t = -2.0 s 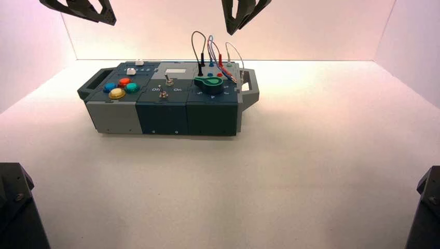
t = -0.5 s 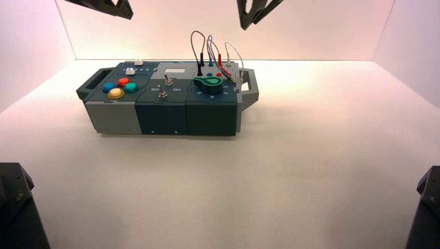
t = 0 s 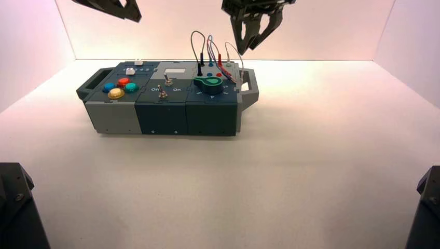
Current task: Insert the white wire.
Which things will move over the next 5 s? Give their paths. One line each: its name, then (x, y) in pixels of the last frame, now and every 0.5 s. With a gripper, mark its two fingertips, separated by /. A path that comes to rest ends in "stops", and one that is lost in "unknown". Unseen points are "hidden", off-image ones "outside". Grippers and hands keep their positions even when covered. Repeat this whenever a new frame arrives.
white wire: (235, 59) (235, 59) (235, 59) (235, 59) (235, 59) (235, 59) (235, 59) (236, 59) (233, 52) (230, 49) (229, 48)
robot's left gripper: (112, 9)/(146, 17) (118, 10)/(151, 18) (118, 11)/(151, 21) (118, 14)/(151, 24) (118, 13)/(151, 23) (118, 13)/(151, 23) (117, 11)/(150, 21) (116, 9)/(150, 19) (116, 1)/(149, 12) (117, 4)/(150, 16) (118, 4)/(150, 16)
robot's right gripper: (231, 50)/(259, 39) (232, 62)/(257, 50) (234, 63)/(258, 52) (230, 65)/(254, 54) (229, 71)/(252, 60) (231, 72)/(250, 62) (236, 71)/(244, 67) (244, 67)/(244, 67) (243, 50)/(243, 50) (236, 47)/(236, 47) (232, 45)/(232, 45)

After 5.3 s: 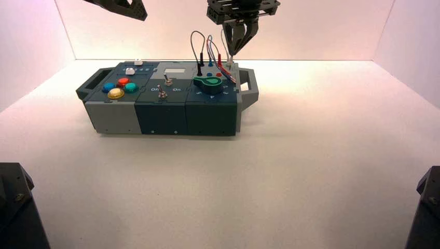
robot's right gripper: (231, 46)/(231, 46) (231, 50)/(231, 50) (230, 51)/(230, 51) (229, 53)/(229, 53) (215, 50)/(215, 50) (221, 44)/(221, 44) (227, 42)/(227, 42) (229, 43)/(229, 43) (229, 50)/(229, 50) stops

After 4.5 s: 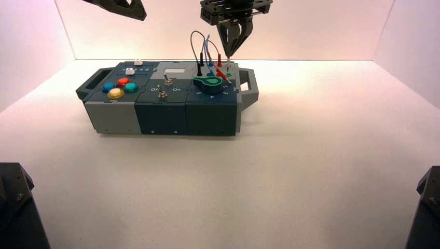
robot's right gripper: (228, 47)/(228, 47) (230, 50)/(230, 49) (231, 51)/(231, 51) (230, 50)/(230, 50) (227, 48)/(227, 48) (228, 49)/(228, 49) (228, 54)/(228, 54) (228, 60)/(228, 60) (225, 70)/(233, 67) (220, 61)/(237, 55) (223, 42)/(241, 37)

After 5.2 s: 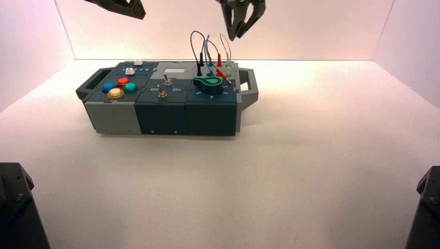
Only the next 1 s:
robot's left gripper: (115, 3)/(148, 15) (110, 3)/(144, 14) (113, 13)/(145, 24)
robot's right gripper: (224, 32)/(243, 26) (230, 4)/outside (235, 9)/(256, 4)

